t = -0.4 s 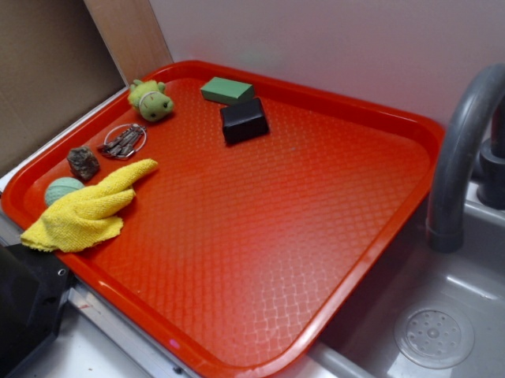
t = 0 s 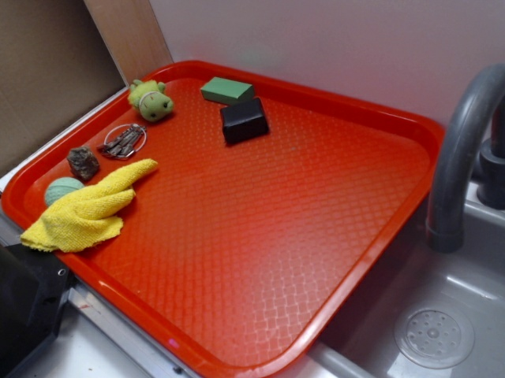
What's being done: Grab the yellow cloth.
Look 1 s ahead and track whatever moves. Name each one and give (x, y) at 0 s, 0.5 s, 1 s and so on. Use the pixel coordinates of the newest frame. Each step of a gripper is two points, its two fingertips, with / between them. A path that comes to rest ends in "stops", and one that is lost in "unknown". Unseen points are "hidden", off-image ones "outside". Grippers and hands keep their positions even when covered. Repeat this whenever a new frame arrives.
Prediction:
yellow cloth: (85, 213) (87, 212) (98, 210)
robot's right gripper: outside (36, 120)/(91, 126) (64, 215)/(117, 215)

